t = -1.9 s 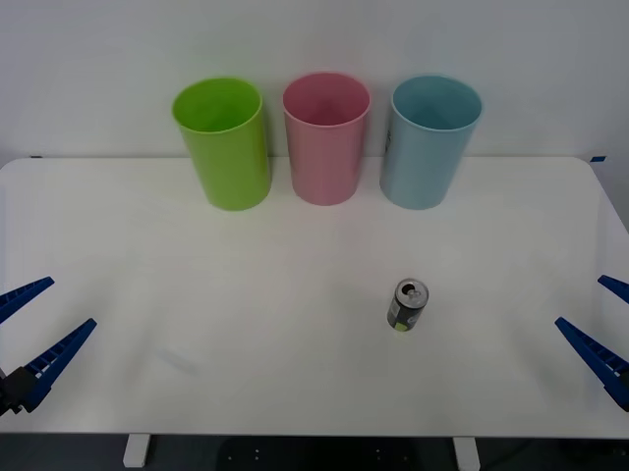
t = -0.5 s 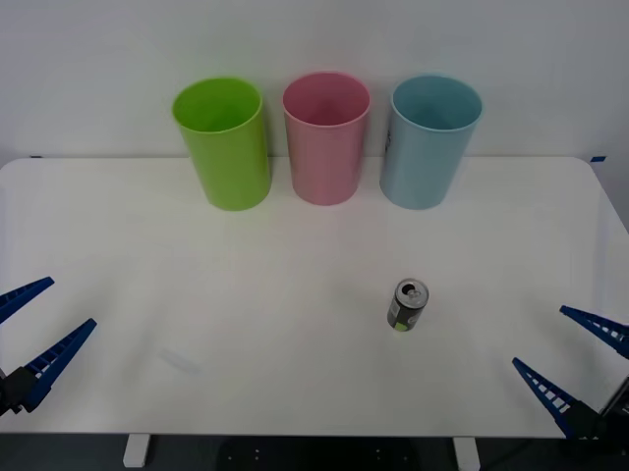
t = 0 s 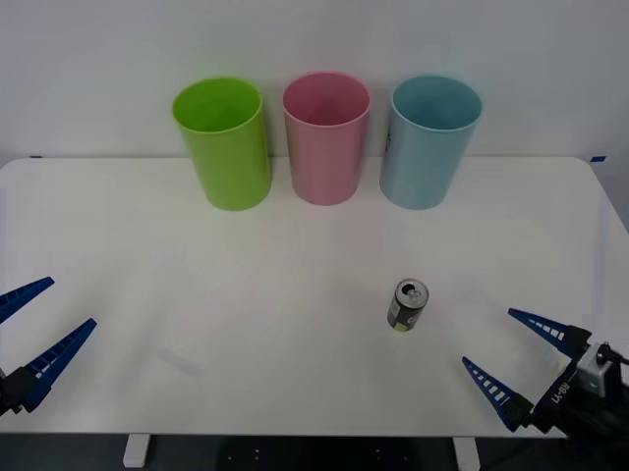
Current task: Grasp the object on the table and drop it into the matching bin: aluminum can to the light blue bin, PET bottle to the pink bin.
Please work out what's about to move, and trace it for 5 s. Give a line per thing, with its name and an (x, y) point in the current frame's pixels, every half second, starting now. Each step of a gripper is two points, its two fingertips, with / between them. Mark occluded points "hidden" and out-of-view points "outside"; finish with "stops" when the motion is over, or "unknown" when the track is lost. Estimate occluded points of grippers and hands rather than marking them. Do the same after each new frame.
black aluminum can: (408, 305) (408, 305) (408, 305) (408, 305) (408, 305) (407, 305) (409, 308) (415, 297) (425, 263) (444, 217) (470, 160)
robot's right gripper: (467, 358)/(509, 313) (433, 345)/(476, 302) (409, 343)/(447, 301) (390, 330)/(428, 291) (378, 320)/(416, 283) (385, 312)/(409, 289) (397, 300)/(399, 298) (401, 289)/(403, 287) (406, 258)/(408, 256) (426, 204)/(429, 203) (454, 144)/(457, 142)

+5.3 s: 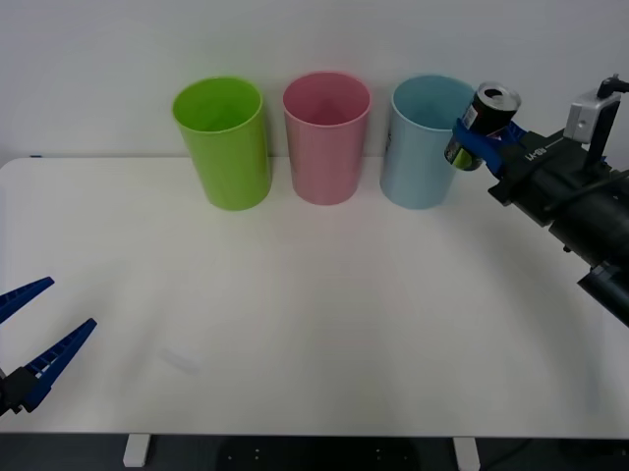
black aluminum can: (483, 127) (488, 75) (473, 59) (453, 56) hidden hidden hidden hidden hidden hidden hidden
robot's right gripper: (465, 112)/(468, 111) (471, 63)/(474, 62) (458, 49)/(461, 49) (440, 47)/(443, 46) (431, 48)/(446, 45) (412, 53)/(465, 40) (419, 55)/(473, 40) (423, 98)/(476, 74) (431, 163)/(480, 130) (448, 219)/(490, 178) (460, 266)/(497, 218)

